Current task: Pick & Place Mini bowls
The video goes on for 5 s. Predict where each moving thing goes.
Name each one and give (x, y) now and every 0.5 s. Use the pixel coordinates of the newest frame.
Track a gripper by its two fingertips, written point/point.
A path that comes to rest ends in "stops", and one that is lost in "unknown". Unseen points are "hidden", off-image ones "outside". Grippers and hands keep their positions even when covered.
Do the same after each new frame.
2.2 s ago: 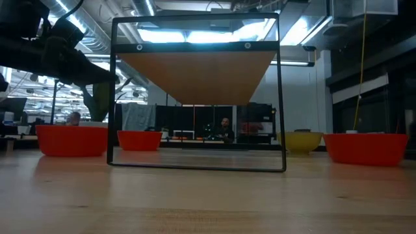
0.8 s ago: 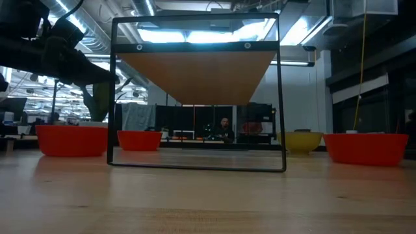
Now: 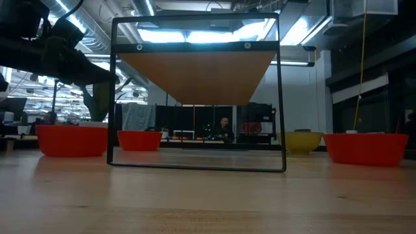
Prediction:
robot's right gripper: outside outside outside (295, 3)/(295, 3) (302, 28)/(302, 28) (297, 38)/(298, 39) (296, 41)/(297, 42) (303, 56)/(304, 57) (320, 66)/(320, 66) (324, 82)/(323, 82) (319, 97)/(316, 97)

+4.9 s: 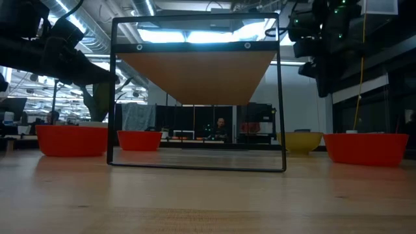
robot's right gripper: (321, 94)/(319, 94) (315, 102)/(307, 101) (315, 102)/(306, 101) (312, 108)/(303, 108) (308, 116)/(299, 116) (312, 127)/(305, 126) (314, 133)/(306, 131) (312, 137)/(305, 134) (313, 143)/(306, 141) (308, 140)/(307, 140) (310, 141)/(310, 141)

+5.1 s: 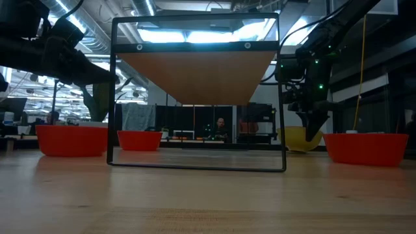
yellow mini bowl: (299, 138) (299, 131) (298, 121) (298, 96) (306, 70) (306, 54) (291, 39) (272, 20) (258, 9) (249, 20) (240, 30)
robot's right gripper: (310, 141)/(310, 141) (306, 131)/(306, 131) (302, 117)/(302, 117) (301, 90)/(301, 90) (311, 62)/(311, 62) (306, 44)/(306, 45) (284, 25)/(284, 25) (270, 1)/(270, 2) outside (244, 11)/(244, 12) (244, 33)/(244, 33)

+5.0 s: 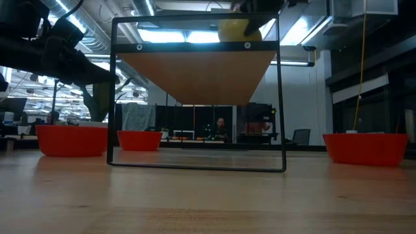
yellow mini bowl: (240, 30) (233, 36) (231, 34) (231, 33) hidden hidden hidden hidden hidden hidden hidden
robot's right gripper: (244, 33)/(244, 33) (240, 37)/(239, 37) (239, 37)/(239, 37) (244, 41)/(243, 40) (239, 57)/(238, 57) (237, 68)/(236, 68) (236, 68)/(235, 68) (235, 68)/(234, 67) (230, 67)/(230, 66) (227, 71)/(226, 70) (227, 77)/(226, 77)

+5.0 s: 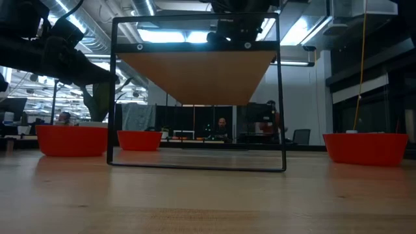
robot's right gripper: (227, 77)/(226, 77) (232, 80)/(231, 80) (231, 80)/(230, 79) (233, 80)/(230, 79) (230, 79)/(227, 78) (233, 80)/(228, 78) (233, 80)/(226, 77) (233, 74)/(224, 69) (239, 52)/(231, 47) (255, 41)/(247, 36) (282, 29)/(270, 29)

